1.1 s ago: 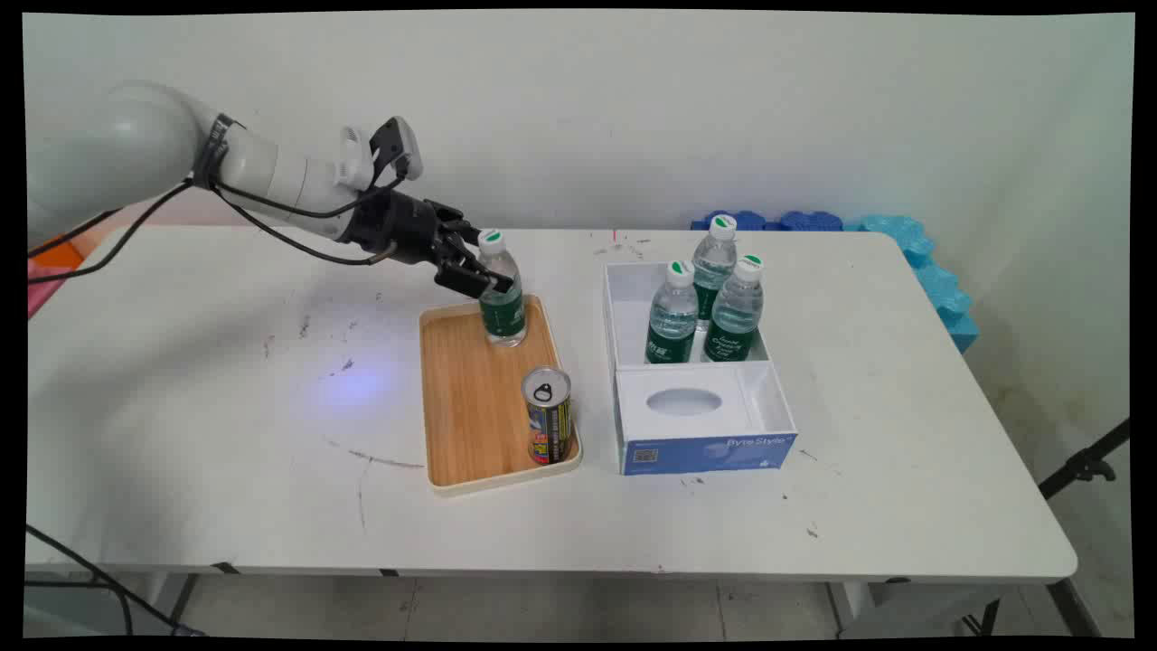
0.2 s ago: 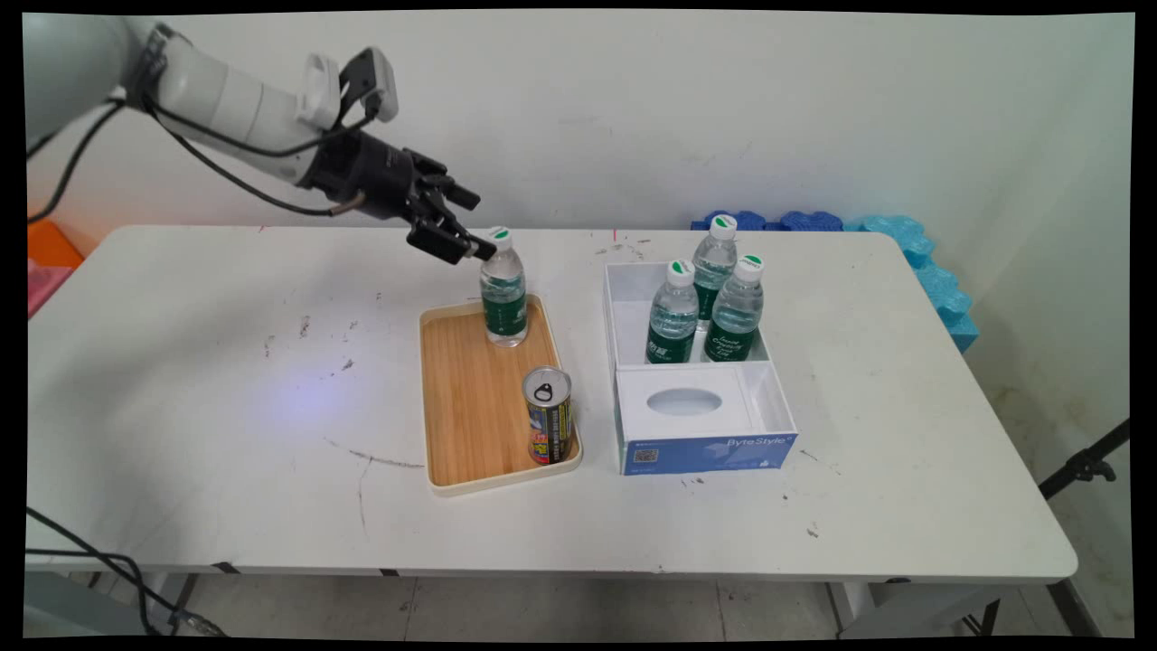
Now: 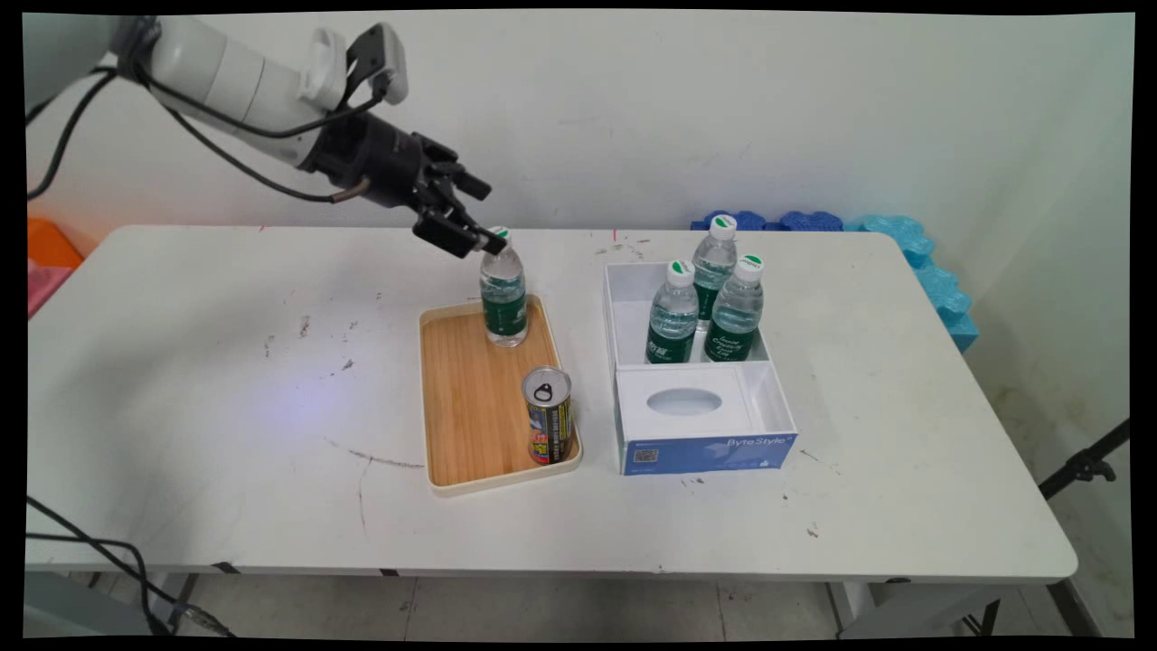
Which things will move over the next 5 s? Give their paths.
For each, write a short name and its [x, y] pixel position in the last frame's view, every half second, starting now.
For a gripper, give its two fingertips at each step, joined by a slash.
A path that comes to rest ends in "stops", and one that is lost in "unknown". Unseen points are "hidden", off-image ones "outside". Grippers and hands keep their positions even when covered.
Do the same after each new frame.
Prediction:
water bottle with green label: [671, 322] [671, 322] [671, 322] [671, 322] [671, 320] [677, 313] [673, 285] [628, 265] [558, 267] [494, 278] [459, 290]
black robot gripper: [504, 246]/[488, 192] [561, 260]/[546, 200] [624, 293]/[608, 233] [664, 323]/[652, 268] [676, 338]/[669, 285] [685, 334]/[675, 288] [682, 305]/[671, 262] [637, 285]/[627, 243] [568, 286]/[558, 245] [500, 295]/[494, 253] [463, 307]/[459, 266]

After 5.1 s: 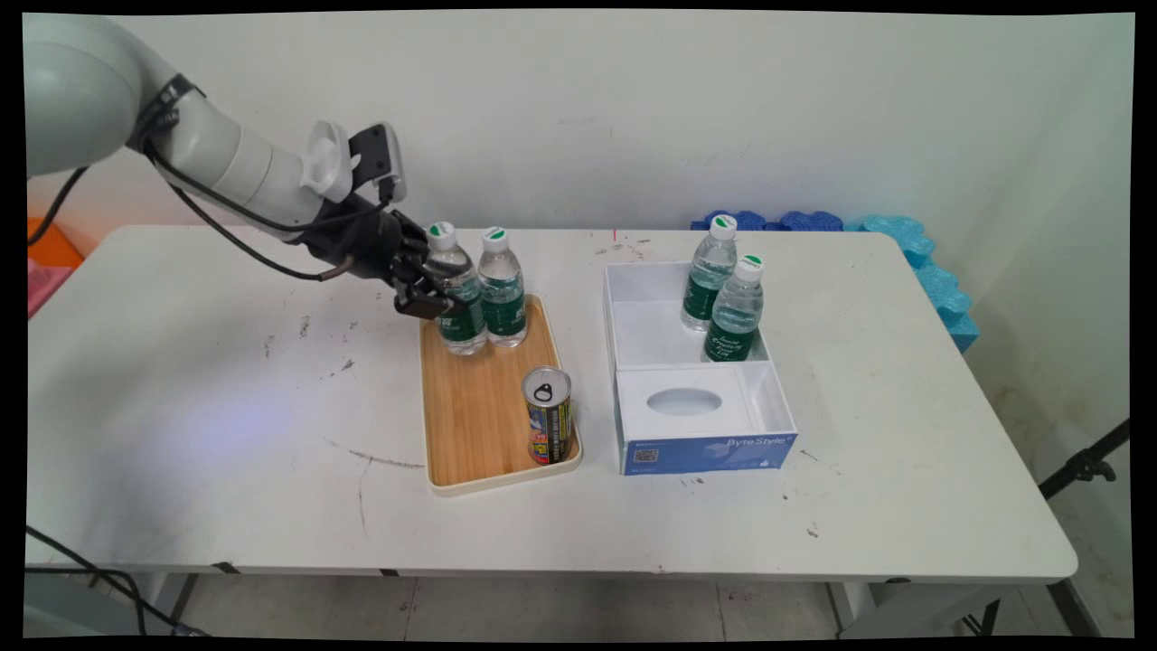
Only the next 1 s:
black robot gripper: [459, 309]/[456, 268] [446, 317]/[444, 275] [436, 325]/[430, 273]

